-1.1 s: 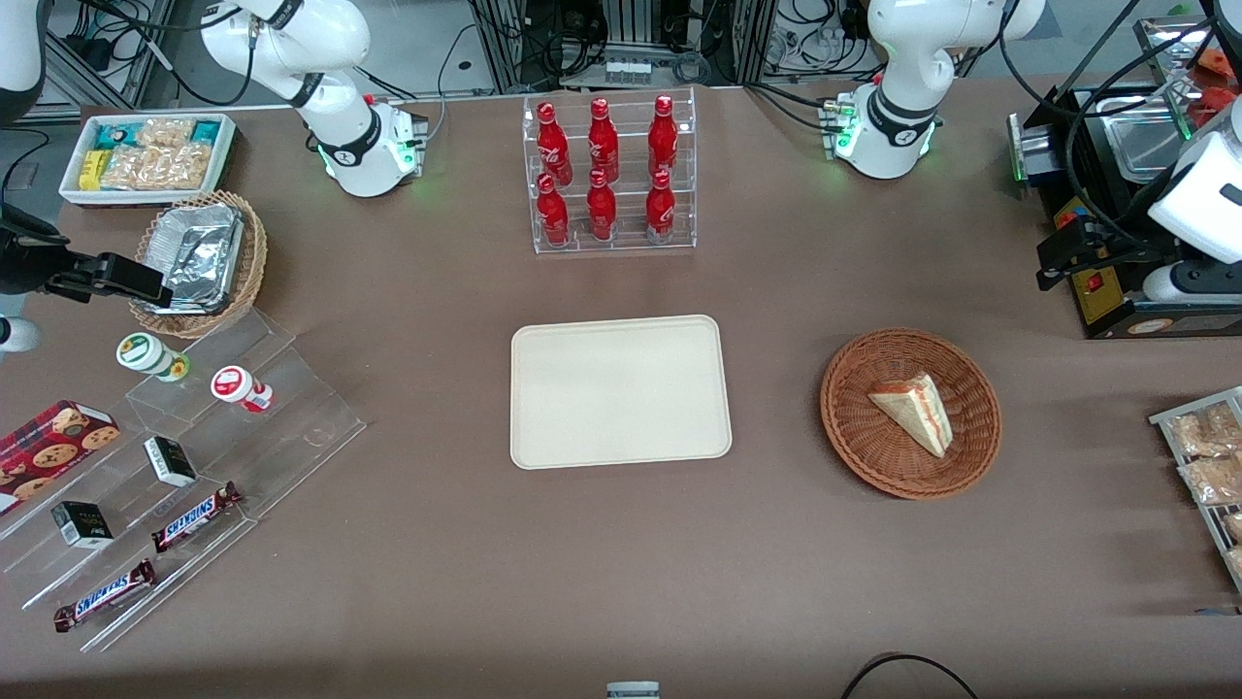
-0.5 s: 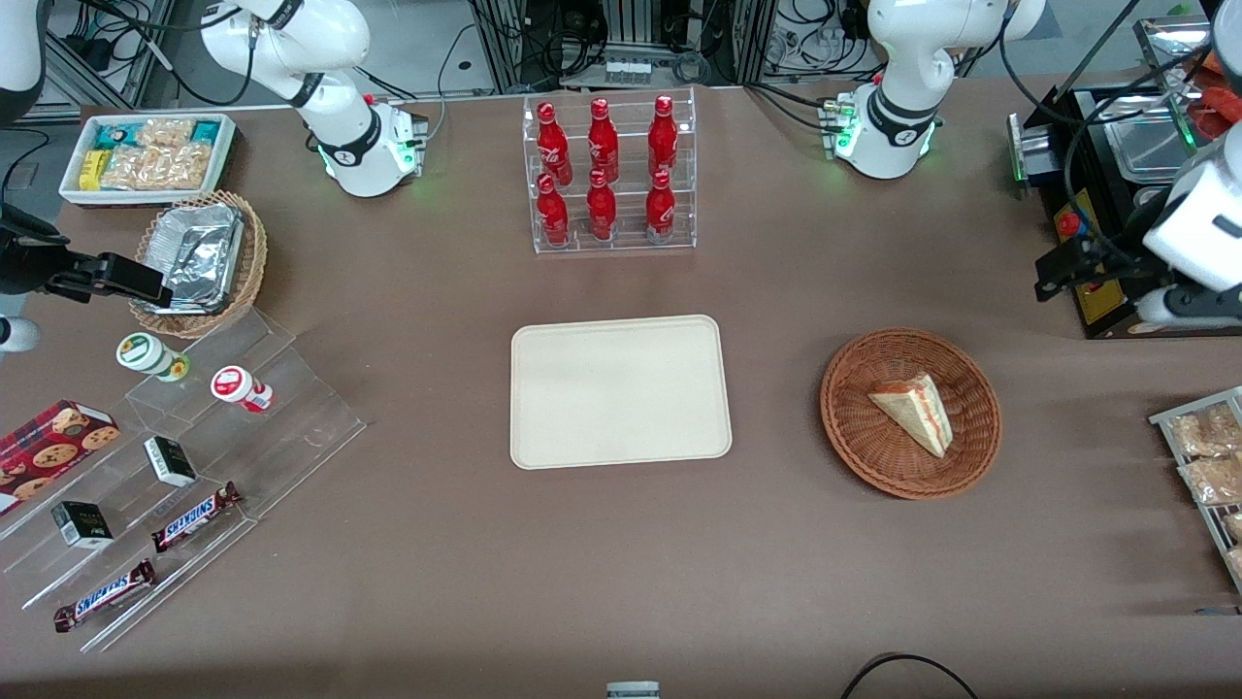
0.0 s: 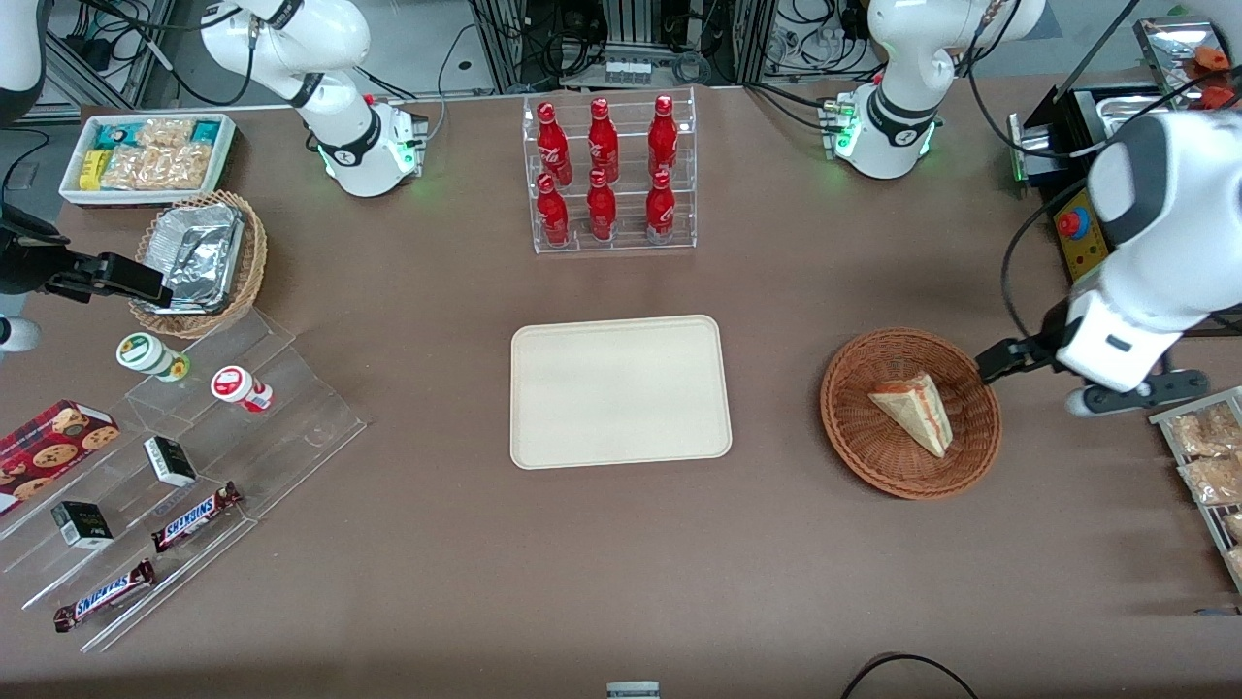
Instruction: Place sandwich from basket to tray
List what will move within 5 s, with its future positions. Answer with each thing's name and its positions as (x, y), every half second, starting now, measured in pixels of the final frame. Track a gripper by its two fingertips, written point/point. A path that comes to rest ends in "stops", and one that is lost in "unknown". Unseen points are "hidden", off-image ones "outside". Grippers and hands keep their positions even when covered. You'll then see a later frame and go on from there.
triangular sandwich: (918, 412) (918, 412) (918, 412) (918, 412) (918, 412) (918, 413) (920, 418) (884, 418) (775, 416) (668, 411) (636, 398)
gripper: (984, 378)/(1049, 365) (937, 394)/(984, 367) (915, 405)/(954, 372) (905, 406)/(943, 374) (900, 410)/(937, 379) (897, 411)/(928, 386) (911, 409)/(924, 400) (896, 405)/(906, 400) (769, 383)/(780, 381) (657, 380)/(667, 379) (611, 366)/(620, 366)

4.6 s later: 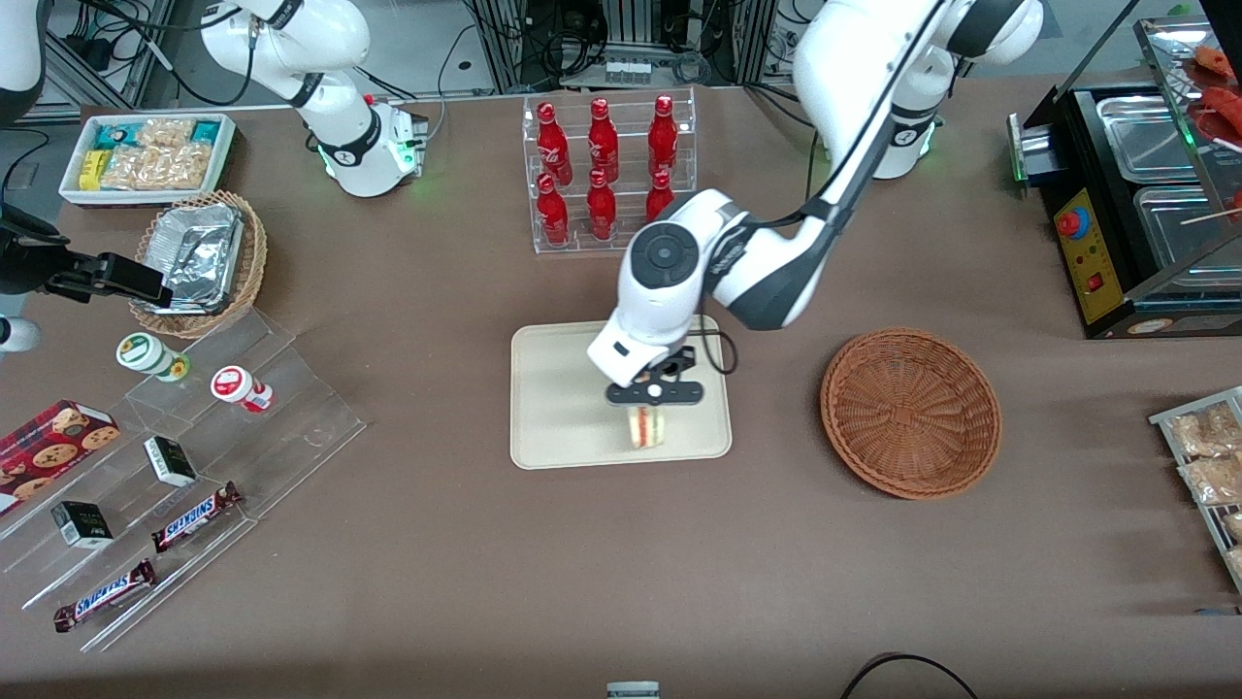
triangular sandwich: (646, 410) (633, 395) (621, 382) stops
gripper: (639, 380)/(649, 380) (610, 363)/(619, 364) (618, 359)/(626, 359) (609, 355)/(631, 355) (592, 352)/(646, 350) (658, 349)/(723, 336) (820, 343)/(893, 329) (934, 348)/(1011, 333) (995, 335)/(1073, 320) (996, 311)/(1074, 303) (1012, 283)/(1093, 281)

